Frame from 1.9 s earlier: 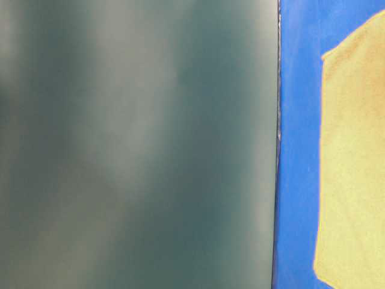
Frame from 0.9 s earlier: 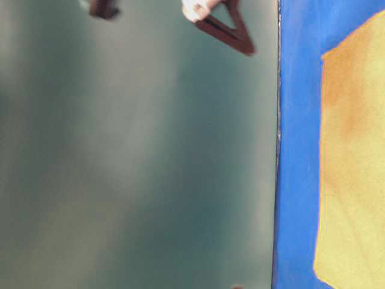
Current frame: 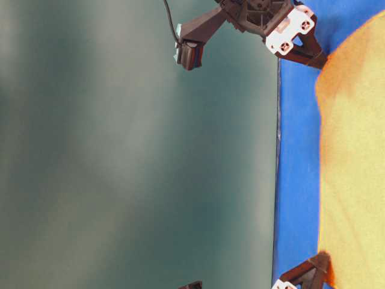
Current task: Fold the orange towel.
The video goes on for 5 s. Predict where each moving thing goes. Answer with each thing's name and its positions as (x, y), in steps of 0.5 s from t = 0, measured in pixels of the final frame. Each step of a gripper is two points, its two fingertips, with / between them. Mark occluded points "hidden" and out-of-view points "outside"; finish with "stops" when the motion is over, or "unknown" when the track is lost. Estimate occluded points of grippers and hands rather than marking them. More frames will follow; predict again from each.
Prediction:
orange towel: (358, 160) (358, 160) (349, 161) (346, 160) (363, 150) (381, 148) (381, 148) (381, 148) (381, 148) (382, 148) (378, 151)
right gripper: (321, 67)/(326, 60) (320, 66)/(323, 61) (304, 63)/(305, 60) (293, 53)/(295, 50) (322, 28)/(324, 23) outside outside outside (329, 18)/(342, 11) (374, 14)/(380, 9) (374, 16)/(376, 12)
left gripper: (322, 253)/(328, 256) (322, 262)/(326, 265) (299, 264)/(302, 267) (296, 275)/(300, 278) outside outside outside outside outside outside outside

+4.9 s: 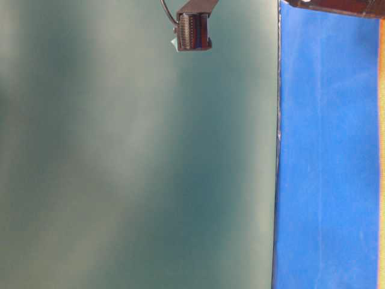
orange towel: (383, 151) (362, 152) (342, 153) (324, 154) (314, 157) (310, 156) (329, 129) (336, 117) (343, 105) (350, 95) (353, 100)
right gripper: (383, 16)/(384, 12) (343, 17)/(344, 12) (302, 17)/(304, 13) (265, 20)/(268, 15) (242, 37)/(245, 32) (221, 92)/(222, 88) (208, 134)/(210, 130) (224, 133)/(226, 129) (240, 132)/(242, 128) (256, 131)/(258, 127) (275, 131)/(279, 127)
left gripper: outside outside outside outside outside (251, 207)/(258, 213) (273, 117)/(280, 123) (312, 121)/(317, 127) (351, 124)/(354, 130) (383, 129)/(384, 136) (384, 153)/(384, 178)

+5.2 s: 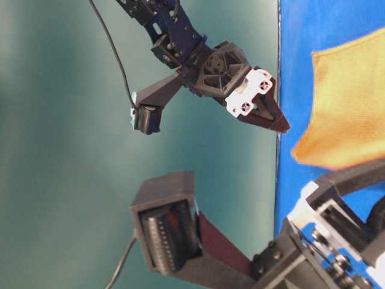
orange towel: (354, 104) (354, 110) (354, 110) (354, 110) (354, 110) (354, 110) (354, 110) (355, 111) (352, 112) (343, 112) (345, 112)
right gripper: (285, 132)/(289, 126) (250, 116)/(255, 111) (206, 57)/(212, 52) outside (212, 13)/(216, 11) (258, 57)/(263, 52) (307, 75)/(311, 70) (324, 78)/(327, 72) (319, 78)/(321, 73) (300, 77)/(303, 73) (304, 72)/(307, 67)
left gripper: (384, 164)/(384, 202) (350, 229)/(384, 274) outside outside outside (233, 235)/(240, 238) (291, 170)/(298, 173) (313, 158)/(319, 161) (309, 163)/(313, 165) (289, 162)/(294, 165) (295, 171)/(301, 175)

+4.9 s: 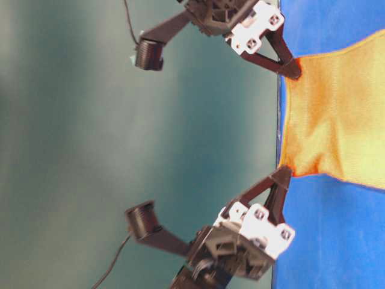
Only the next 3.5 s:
orange towel: (341, 113) (362, 105) (377, 103) stops
right gripper: (297, 77)/(300, 73) (336, 47)/(340, 41) (371, 23)/(376, 17) outside (349, 13)/(370, 3) outside outside outside
left gripper: (285, 167)/(291, 170) (343, 191)/(351, 196) (380, 207)/(384, 215) (377, 215)/(383, 234) (346, 214)/(380, 244) outside outside outside

